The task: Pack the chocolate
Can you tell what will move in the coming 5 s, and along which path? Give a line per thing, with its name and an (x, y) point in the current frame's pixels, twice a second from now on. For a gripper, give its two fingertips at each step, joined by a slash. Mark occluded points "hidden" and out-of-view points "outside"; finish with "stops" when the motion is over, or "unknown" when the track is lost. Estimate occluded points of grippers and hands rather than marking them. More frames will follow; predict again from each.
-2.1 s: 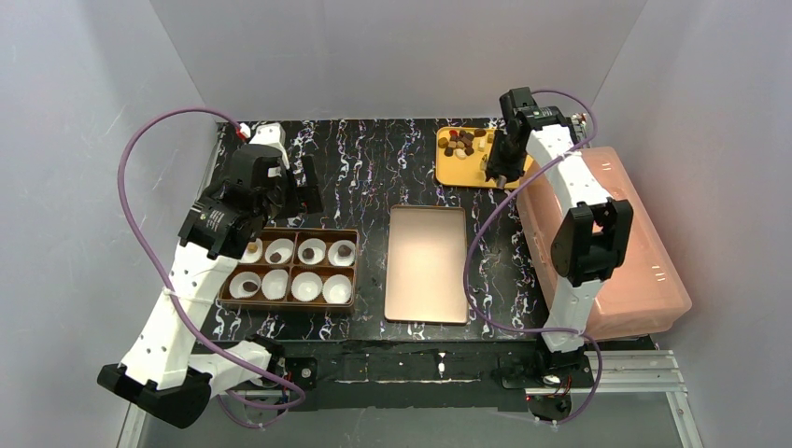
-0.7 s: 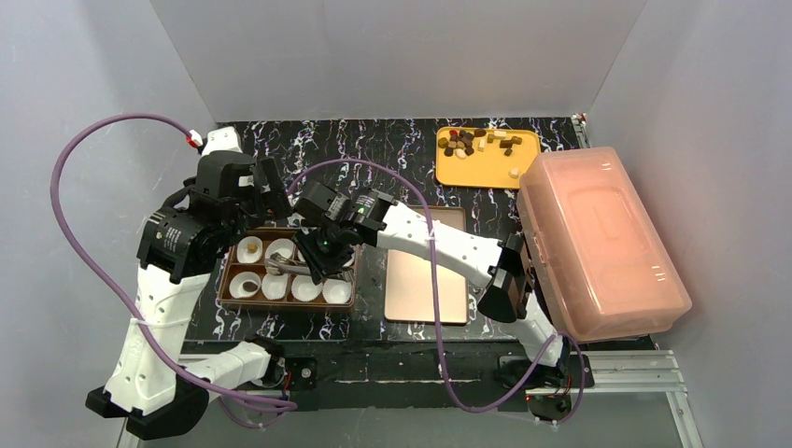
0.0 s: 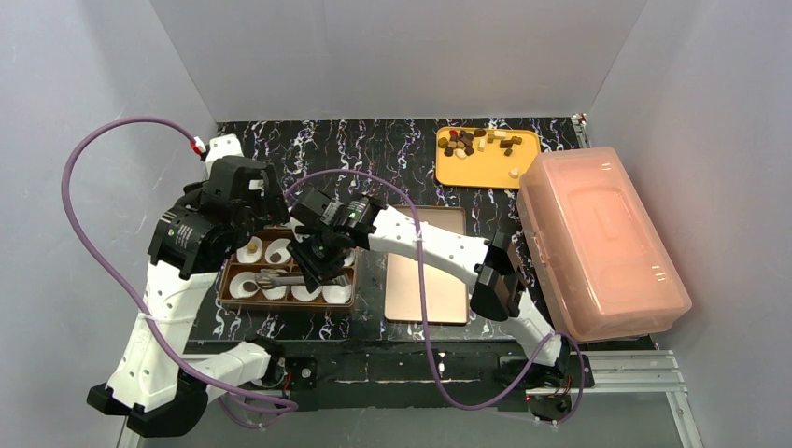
metal tongs: (301, 280) (301, 280) (304, 277) (304, 277) (307, 269) (343, 236) (406, 187) (462, 152) (481, 145) stops
left gripper: (282, 220)/(260, 225) (282, 221)/(260, 226) (283, 222)/(261, 226) (283, 222)/(261, 226) (285, 218)/(262, 222) (292, 213)/(270, 218) (305, 212)/(282, 217) (317, 216)/(292, 220) (322, 218)/(297, 221) stops
right gripper: (311, 287)/(314, 275) (311, 287)/(314, 275) (313, 285)/(317, 272) (313, 285)/(317, 272) (315, 277)/(320, 265) (348, 245)/(355, 235) (405, 196)/(417, 191) (461, 162)/(474, 159) (478, 152)/(490, 151) stops

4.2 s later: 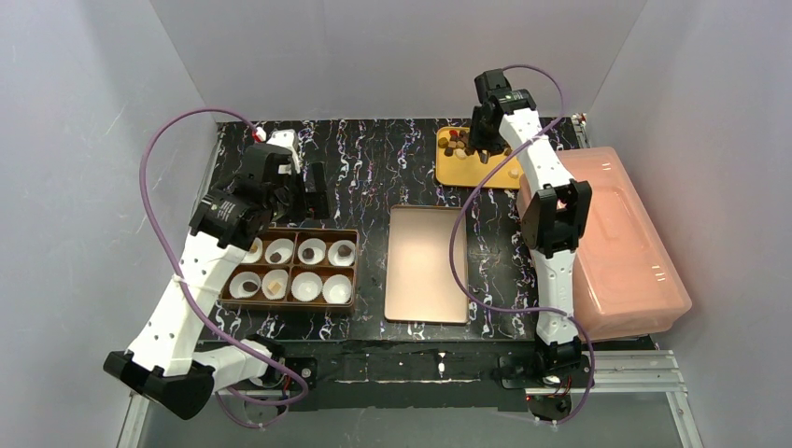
metal tongs: (483, 145) (484, 146) (486, 147) (488, 148) (489, 147) (485, 147) (452, 159) (384, 206) (348, 253) (332, 273) (329, 274)
cream chocolate piece: hidden hidden hidden hidden hidden hidden (439, 148) (354, 203) (318, 251) (304, 276) (304, 283)
left gripper: (323, 217)/(298, 220) (324, 216)/(300, 219) (325, 216)/(301, 219) (325, 215)/(302, 218) (325, 215)/(302, 218) (322, 216)/(299, 219) (305, 219)/(282, 223) (285, 218)/(261, 223) (287, 213)/(264, 218) stops
right gripper: (478, 151)/(490, 151) (479, 154)/(491, 154) (479, 156)/(492, 156) (480, 158)/(493, 158) (482, 157)/(494, 157) (479, 157)/(491, 157) (453, 169)/(465, 164) (392, 217)/(399, 206) (358, 262)/(362, 250) (342, 282)/(346, 269) (340, 283)/(343, 270)

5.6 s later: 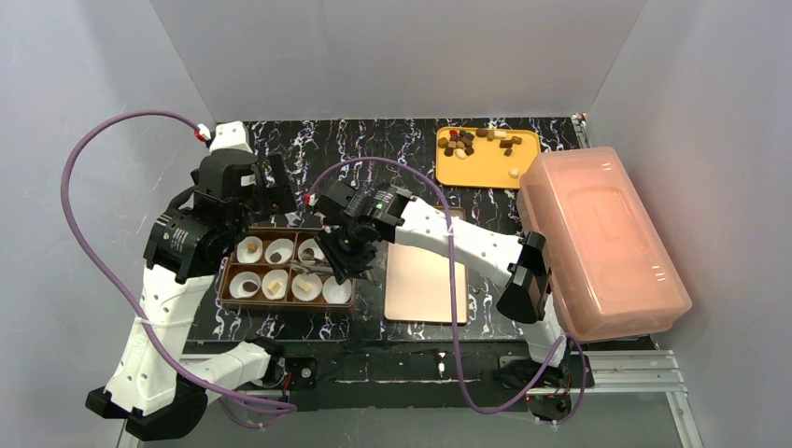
metal tongs: (330, 270) (379, 216) (428, 171) (457, 147) (472, 145) (480, 147) stops
left gripper: (291, 209)/(267, 214) (300, 205)/(277, 209) (319, 209)/(295, 213) (329, 212)/(304, 214) stops
right gripper: (340, 280)/(344, 267) (384, 227)/(391, 216) (430, 181)/(440, 175) (457, 157)/(470, 154) (470, 154)/(483, 152) (476, 155)/(489, 154) (474, 157)/(486, 156) (476, 156)/(488, 155) (473, 158)/(485, 157) (475, 160)/(488, 159) (481, 156)/(493, 155)

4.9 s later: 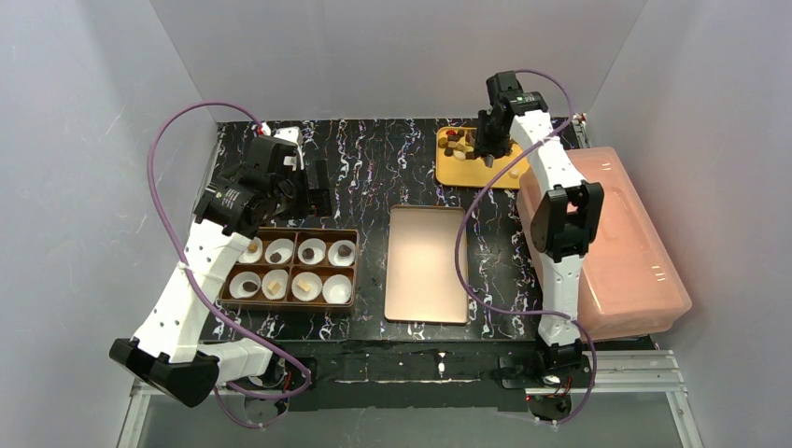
metal tongs: (481, 147) (486, 146) (456, 176) (412, 228) (384, 266) (378, 275) (374, 279) (376, 246) (385, 172) (380, 171) (364, 176)
brown chocolate piece: (471, 137) (475, 135) (433, 163) (372, 218) (339, 260) (337, 273) (335, 285) stops
right gripper: (480, 156)/(493, 155) (485, 156)/(497, 153) (460, 187)/(470, 180) (420, 240)/(427, 228) (392, 276)/(396, 262) (387, 284)/(391, 270) (383, 287)/(386, 274) (383, 257)/(388, 243) (385, 180)/(398, 177) (377, 177)/(389, 175) (366, 183)/(379, 183)

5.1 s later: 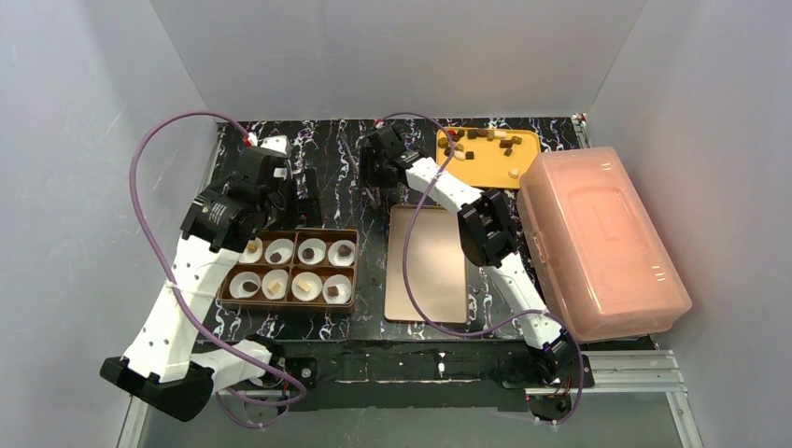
left gripper: (317, 225)/(293, 228) (318, 228)/(295, 230) (347, 230)/(323, 232) (385, 239)/(360, 238) (395, 242)/(379, 240) (392, 232)/(382, 229) (391, 228)/(382, 224) (390, 221)/(381, 218) (387, 217)/(377, 214) (385, 220)/(375, 218) (380, 225)/(370, 223)
right gripper: (364, 184)/(377, 184) (353, 183)/(376, 187) (394, 143)/(417, 147) (446, 201)/(471, 208) (451, 254)/(477, 258) (440, 297)/(463, 293) (416, 275)/(413, 285) (394, 280)/(384, 294) (379, 292)/(374, 305) (376, 306)/(373, 319) (376, 311)/(375, 325)

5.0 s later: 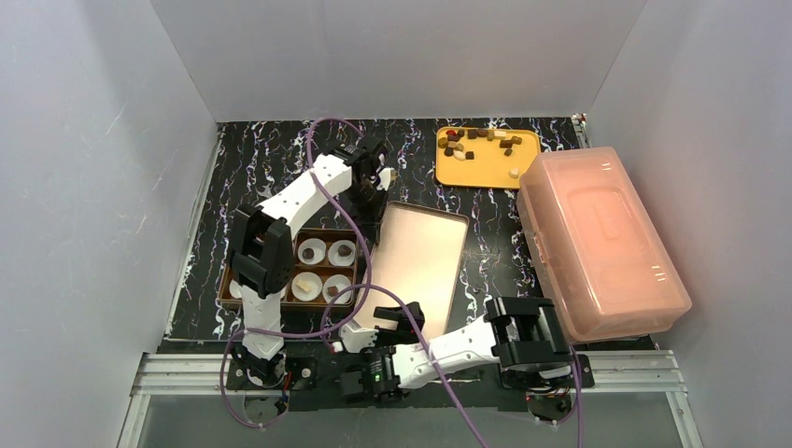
rose-gold box lid: (413, 269) (411, 272) (412, 258) (427, 228) (445, 225) (449, 248) (451, 229) (454, 210) (433, 188) (401, 173) (382, 155)
brown chocolate box with paper cups: (290, 269) (290, 269) (290, 269) (290, 269) (290, 269) (291, 269) (319, 269) (347, 270) (359, 270) stops
cream chocolate piece: hidden hidden (275, 286) (275, 286) (275, 286) (276, 286) (303, 287) (330, 288) (342, 289) stops
cream chocolate piece: (304, 286) (304, 286) (304, 286) (304, 286) (304, 286) (306, 286) (333, 287) (361, 288) (373, 288) stops
brown chocolate piece: (333, 291) (333, 291) (333, 291) (333, 291) (333, 291) (334, 291) (362, 291) (390, 292) (403, 291) stops
left gripper: (380, 225)/(370, 223) (378, 226)/(368, 224) (390, 216)/(361, 209) (321, 175)/(296, 182) (239, 198)/(222, 213) (209, 232)/(199, 239) (239, 238)/(229, 245) (270, 244)/(259, 251) (289, 228)/(266, 247) (308, 207)/(277, 239) (326, 187)/(296, 221)
right gripper: (376, 311)/(375, 325) (377, 309)/(377, 323) (399, 286)/(397, 300) (425, 249)/(430, 257) (438, 223)/(449, 229) (427, 214)/(438, 218) (432, 190)/(443, 193) (437, 166)/(448, 167) (420, 139)/(431, 140) (390, 121)/(402, 122) (381, 95)/(393, 97)

